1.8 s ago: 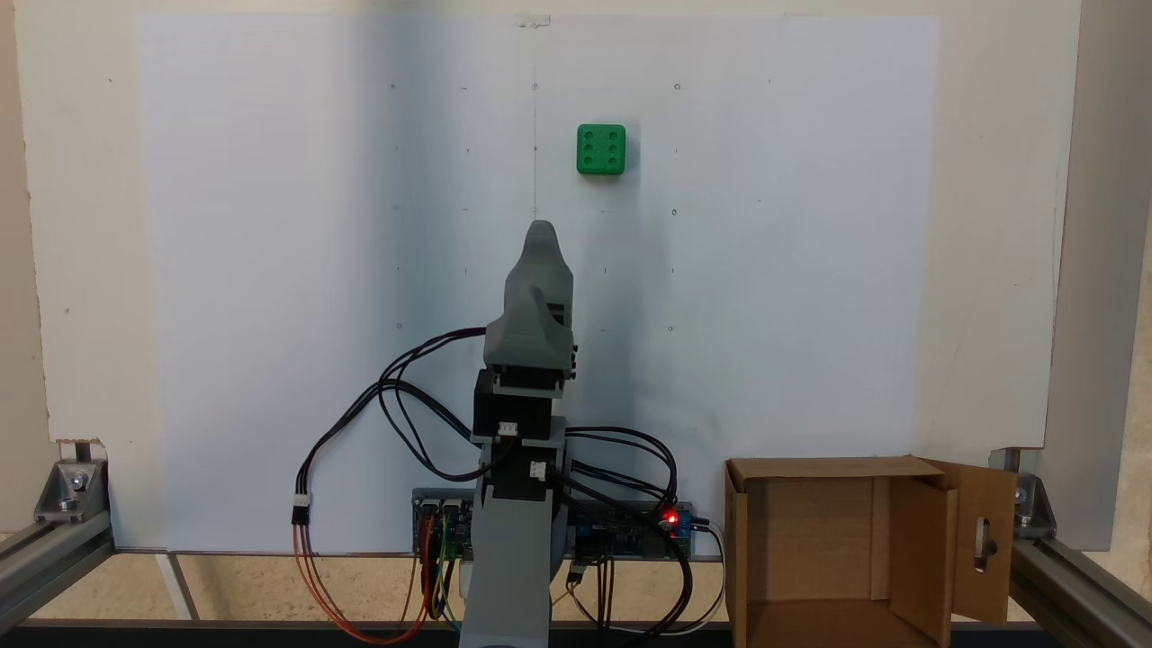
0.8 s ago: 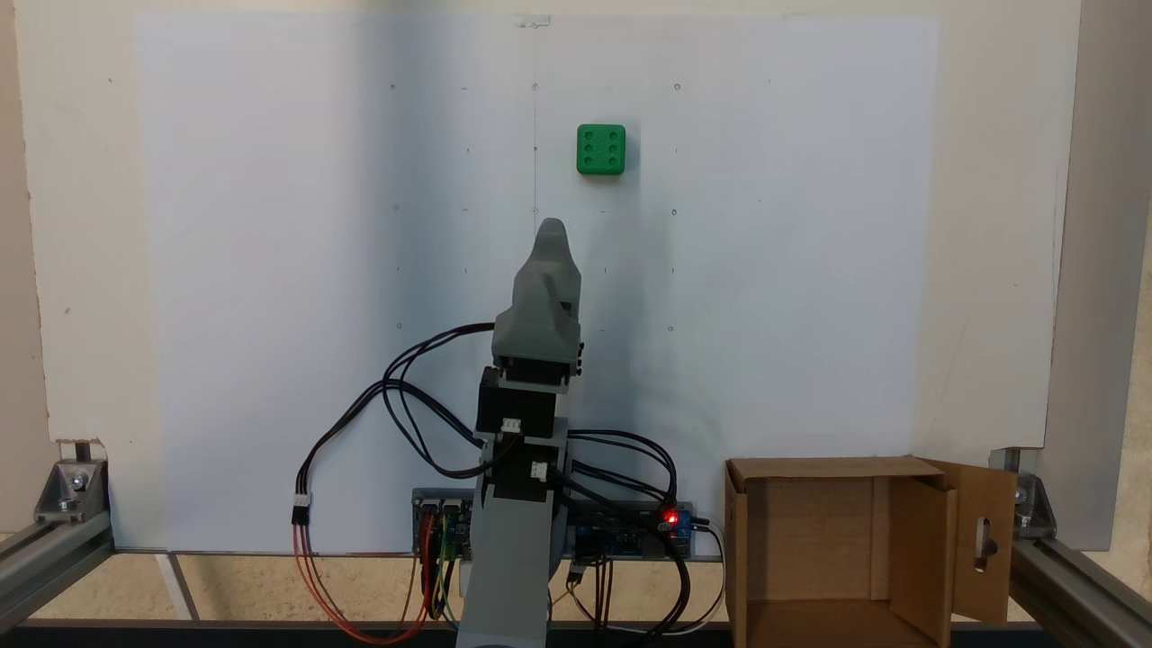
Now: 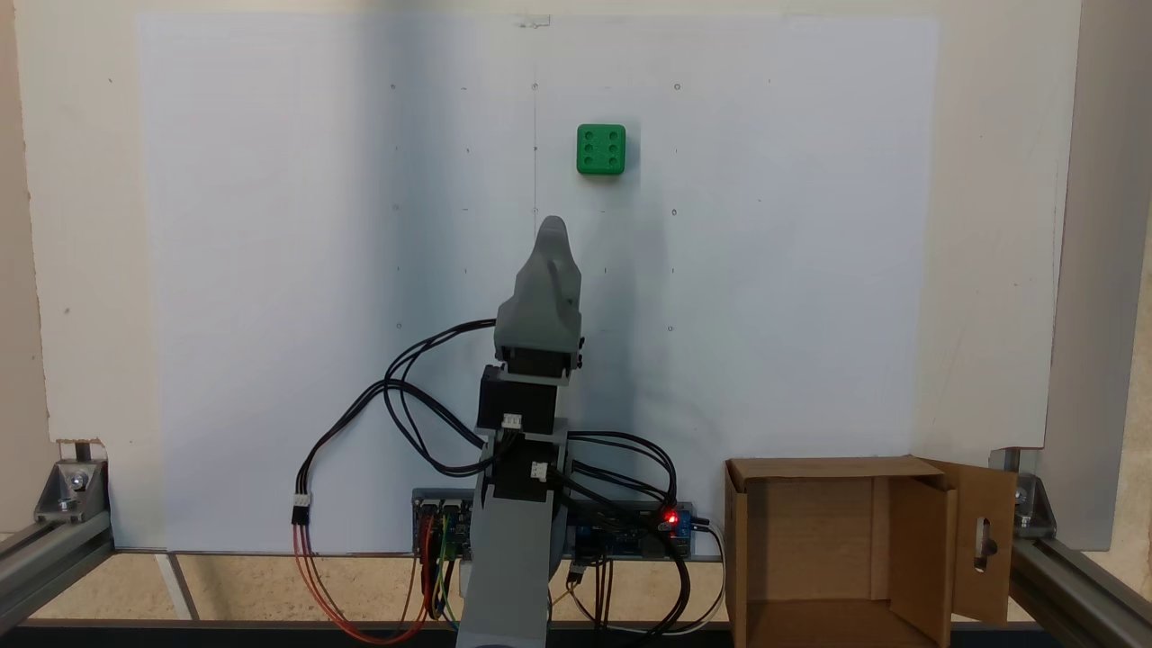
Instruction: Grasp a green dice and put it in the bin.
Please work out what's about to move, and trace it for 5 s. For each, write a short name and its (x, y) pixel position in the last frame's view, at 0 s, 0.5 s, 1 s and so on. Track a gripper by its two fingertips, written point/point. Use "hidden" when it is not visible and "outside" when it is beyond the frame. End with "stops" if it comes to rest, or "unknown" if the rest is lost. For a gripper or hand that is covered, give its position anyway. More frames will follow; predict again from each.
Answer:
gripper: (520, 334)/(537, 276) (547, 188)/(556, 196) (540, 156)/(545, 208) (542, 166)/(543, 240) (638, 60)/(623, 150) (635, 25)/(637, 119) (632, 29)/(634, 117) (638, 15)/(637, 102) (639, 13)/(632, 97) (625, 15)/(620, 98) (613, 20)/(611, 100)

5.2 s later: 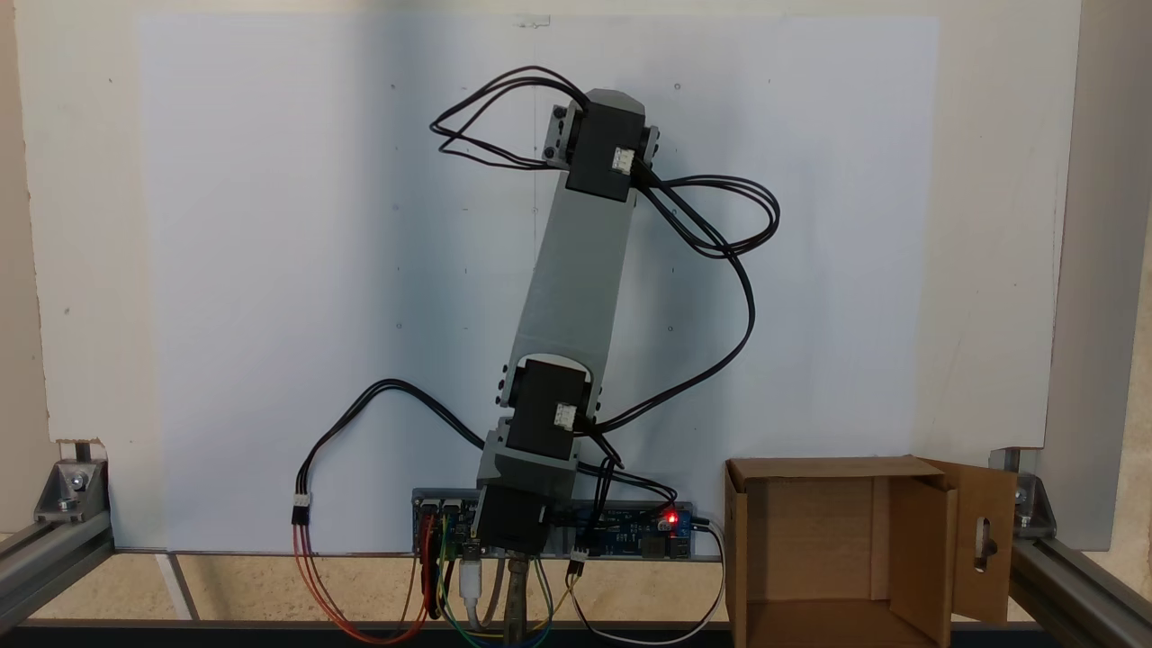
green dice: hidden hidden hidden hidden hidden hidden hidden (802, 438) (840, 529) (823, 535) (839, 529)
gripper: (612, 25)/(609, 104) (611, 26)/(609, 103) (611, 28)/(607, 103) (615, 25)/(609, 94) (613, 54)/(609, 90) (563, 37)/(563, 77) (697, 97)/(683, 134) (981, 470)/(940, 481) (980, 586)/(941, 588) (937, 555)/(901, 559) (1018, 524)/(936, 541)

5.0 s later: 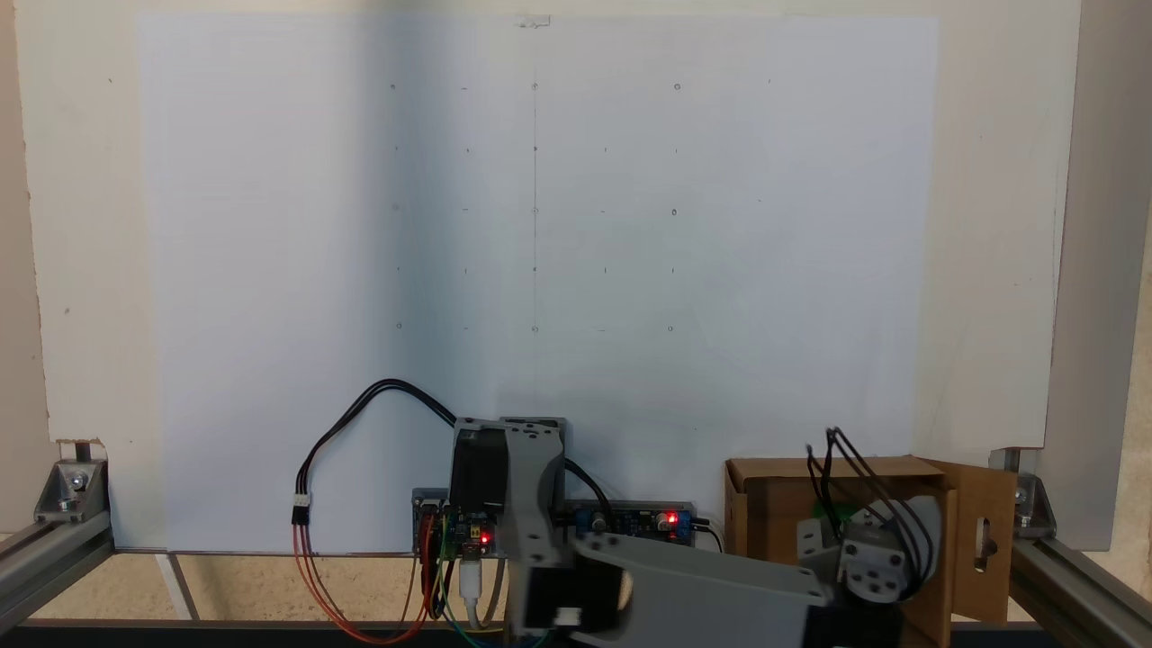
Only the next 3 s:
gripper: (1018, 524)/(936, 541) (1024, 300)/(941, 328) (619, 126)/(611, 175) (560, 144)/(565, 172) (499, 200)/(518, 169) (516, 302)/(534, 240) (513, 359)/(531, 291)

